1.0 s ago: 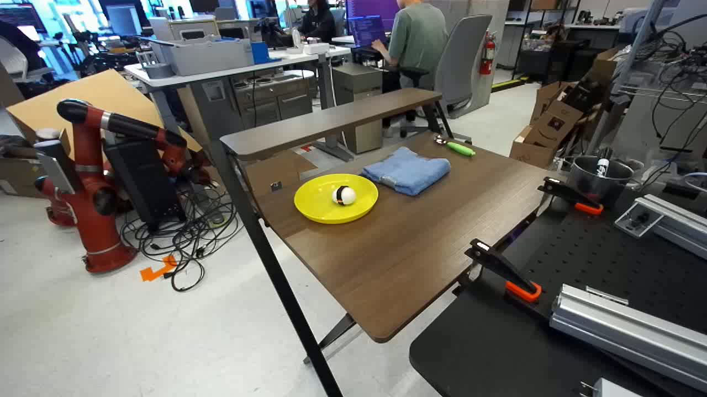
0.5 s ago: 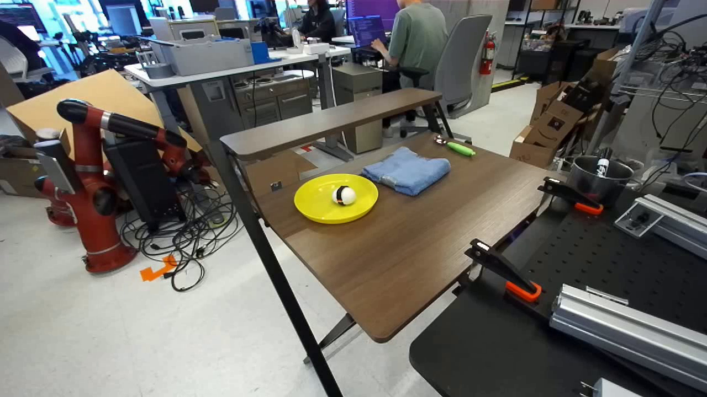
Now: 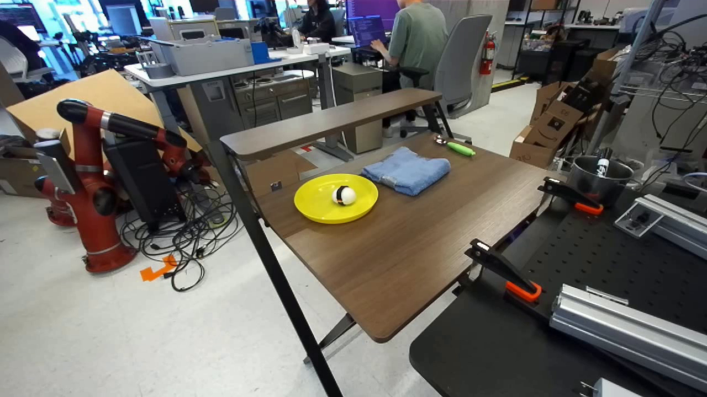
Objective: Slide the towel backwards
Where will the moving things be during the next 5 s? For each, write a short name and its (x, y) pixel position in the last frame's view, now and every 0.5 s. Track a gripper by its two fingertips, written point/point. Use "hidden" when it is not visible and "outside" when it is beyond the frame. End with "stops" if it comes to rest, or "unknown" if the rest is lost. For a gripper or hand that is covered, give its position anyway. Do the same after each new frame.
gripper: outside outside outside (543, 23)/(514, 20) (477, 56)/(443, 53) (448, 89)/(413, 90) (445, 94)/(410, 95) (447, 102)/(412, 104) (444, 125)/(410, 130) (434, 139)/(403, 146) (426, 154)/(396, 163)

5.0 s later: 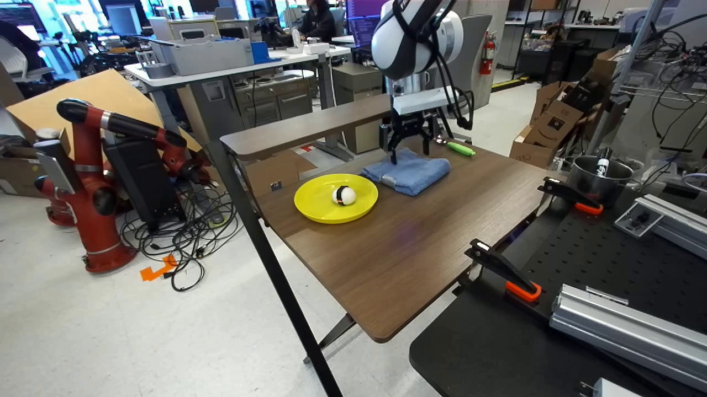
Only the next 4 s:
folded blue towel: (407, 171) (409, 174) (418, 179) (427, 184) (445, 192) (468, 201) stops
gripper: (426, 154)/(396, 163) (423, 164)/(395, 175) (424, 168)/(398, 182) (432, 173)/(407, 189) (455, 184)/(432, 203) (475, 191)/(454, 213) (476, 189)/(456, 213) (469, 164)/(447, 184) unknown

